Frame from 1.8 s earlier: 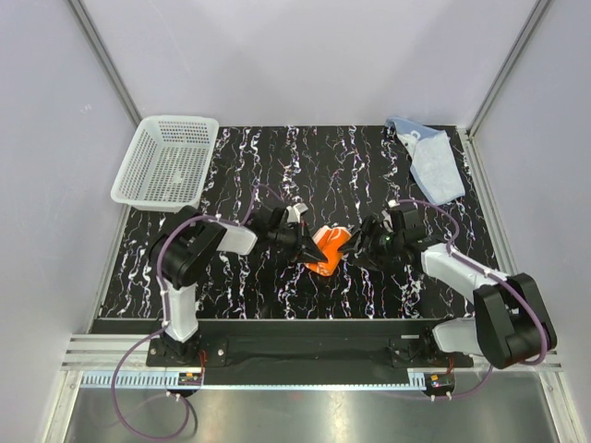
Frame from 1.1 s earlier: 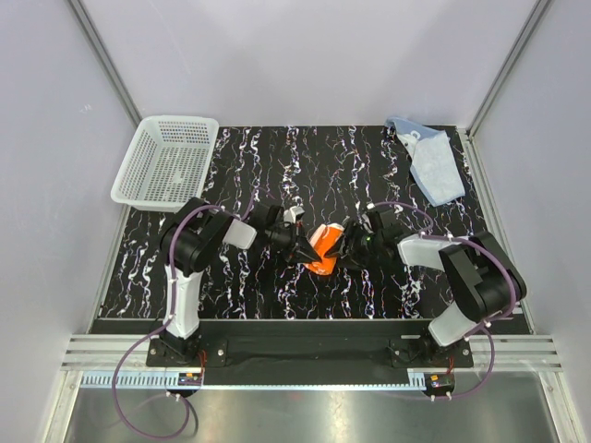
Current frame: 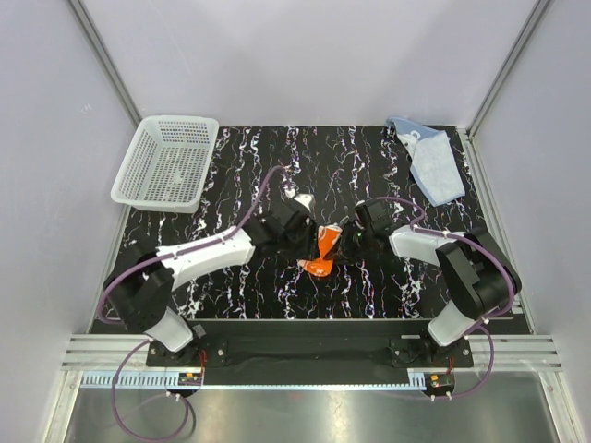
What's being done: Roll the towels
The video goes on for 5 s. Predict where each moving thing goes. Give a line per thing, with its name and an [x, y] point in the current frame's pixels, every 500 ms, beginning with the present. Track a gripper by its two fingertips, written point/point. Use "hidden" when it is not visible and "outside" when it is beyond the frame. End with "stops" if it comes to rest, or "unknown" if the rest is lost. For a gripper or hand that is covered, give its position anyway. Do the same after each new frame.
orange patterned towel: [323, 250] [324, 250] [324, 249] [325, 248] [327, 249] [325, 245] [324, 244] [323, 244] [322, 244] [327, 234] [329, 224]
robot's left gripper: [304, 252]/[318, 255] [314, 268]/[329, 276] [315, 268]/[324, 272] [320, 268]/[321, 269] [323, 270]/[325, 271] [317, 262]/[318, 262] [318, 263]/[320, 263] [318, 261]/[319, 260] [318, 261]/[320, 259] [313, 248]/[321, 244] [316, 236]/[324, 232]
robot's right gripper: [326, 260]/[328, 261] [326, 262]/[328, 263] [325, 261]/[328, 262] [322, 259]/[335, 266] [334, 250]/[355, 261] [335, 242]/[354, 253] [329, 239]/[344, 250] [321, 235]/[333, 244] [321, 240]/[322, 241] [327, 228]/[329, 229] [328, 219]/[329, 220]

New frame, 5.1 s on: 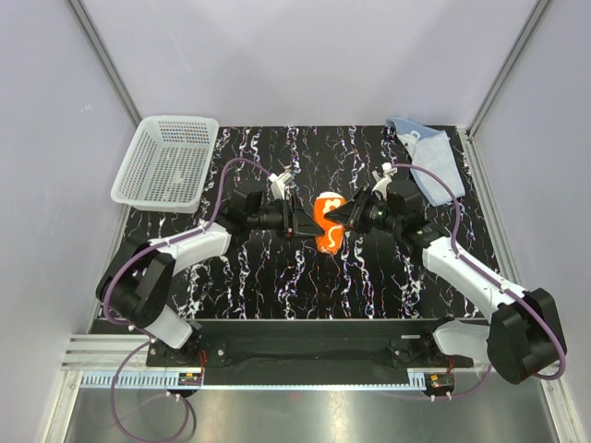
orange patterned towel: [330, 222] [322, 215] [311, 207] [263, 174] [185, 141] [159, 175] [169, 160] [178, 145] [178, 140] [179, 144] [180, 146]
robot's left gripper: [316, 236]/[324, 232] [316, 228]/[323, 225] [317, 226]/[318, 226] [273, 186]/[274, 186] [179, 140]/[180, 139] [163, 180]/[164, 178] [178, 162]/[179, 161] [183, 143]/[183, 141] [184, 141]/[184, 131] [181, 148]/[181, 138] [178, 162]/[180, 145]
robot's right gripper: [327, 217]/[328, 218] [318, 209]/[318, 211] [315, 207]/[318, 214] [327, 205]/[344, 218] [330, 221]/[349, 234] [328, 231]/[347, 243] [325, 242]/[345, 253] [321, 246]/[341, 257] [320, 245]/[339, 256] stops

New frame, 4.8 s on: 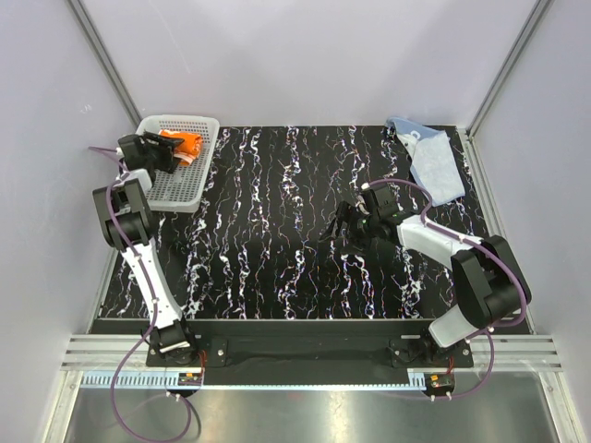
blue bear towel: [431, 161] [431, 161] [431, 161] [431, 161] [431, 161] [412, 178] [361, 224] [326, 256] stops
robot's left gripper: [180, 157]/[182, 141] [176, 168]/[179, 150] [165, 163]/[172, 143] [227, 187]/[246, 181] [221, 199]/[243, 193] [222, 201]/[244, 195] [221, 201]/[243, 195] [220, 205]/[242, 200] [250, 257]/[271, 253] [275, 269]/[296, 264] [294, 265]/[300, 263]
robot's right gripper: [321, 240]/[340, 251] [323, 243]/[343, 254] [331, 203]/[354, 212] [392, 167]/[414, 180] [408, 162]/[429, 172] [414, 173]/[415, 174] [360, 211]/[360, 211] [330, 250]/[360, 251] [352, 222]/[379, 231] [354, 226]/[376, 236] [361, 224]/[362, 224]

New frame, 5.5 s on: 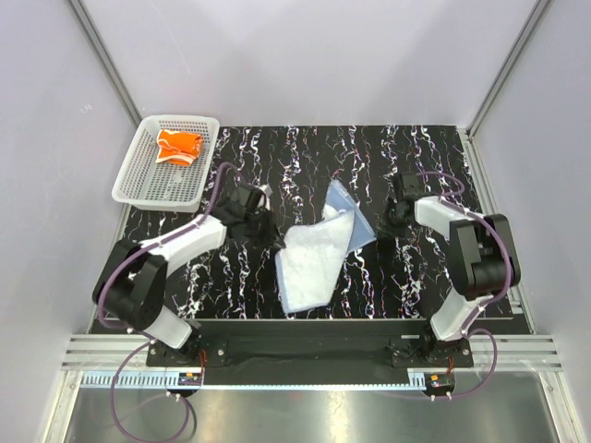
robot's left gripper: [284, 245]/[284, 245] [228, 232]/[243, 230] [221, 244]/[250, 239] [240, 249]/[267, 245] [240, 231]/[266, 225] [219, 228]/[248, 218] [221, 284]/[246, 271] [228, 287]/[245, 277] [234, 278]/[242, 273] [230, 274]/[247, 263] [232, 271]/[242, 264]
robot's right gripper: [377, 236]/[377, 236] [389, 249]/[389, 249] [397, 264]/[397, 264] [400, 272]/[400, 272] [399, 272]/[399, 272] [398, 269]/[398, 269] stops

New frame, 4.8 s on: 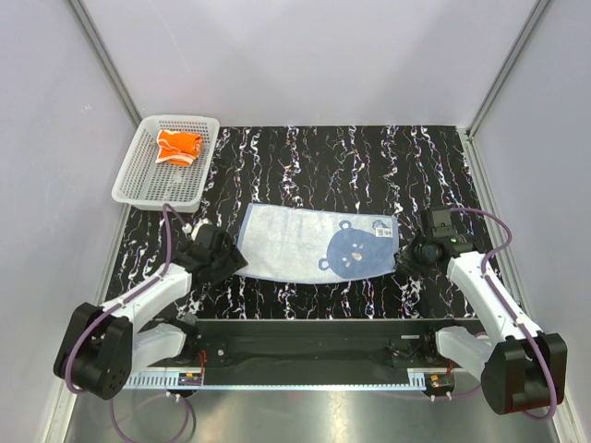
robot's left gripper: [228, 274]/[245, 263] [238, 267]/[238, 267] [233, 270]/[233, 270] [228, 276]/[228, 276] [227, 260]/[227, 260] [228, 240]/[228, 240] [233, 221]/[233, 221] [237, 215]/[237, 215] [235, 215]/[236, 214] [223, 208]/[242, 198] [215, 205]/[237, 196]
robot's right gripper: [396, 268]/[396, 268] [397, 268]/[397, 268] [397, 267]/[397, 267] [396, 268]/[396, 268] [396, 263]/[396, 263] [396, 242]/[396, 242] [396, 229]/[396, 229] [399, 228]/[399, 228] [391, 224]/[397, 228] [390, 202]/[411, 217] [394, 243]/[396, 245]

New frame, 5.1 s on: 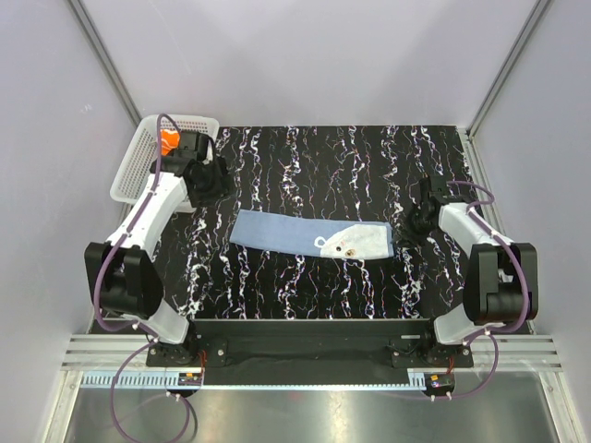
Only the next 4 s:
blue bear towel: [311, 236] [310, 236] [321, 238] [323, 238] [323, 238] [323, 238] [327, 238] [339, 239] [347, 240]
robot's left gripper: [212, 204]/[234, 196] [209, 216]/[232, 210] [209, 217]/[231, 210] [210, 216]/[232, 210] [211, 217]/[232, 210] [211, 216]/[233, 210] [211, 214]/[232, 208] [213, 211]/[240, 202] [211, 209]/[238, 200]
robot's right gripper: [393, 242]/[395, 244] [387, 251]/[392, 256] [399, 253]/[406, 258] [407, 237]/[416, 245] [391, 254]/[402, 267] [393, 255]/[403, 267] [396, 256]/[401, 261] [413, 256]/[413, 256] [428, 244]/[428, 244]

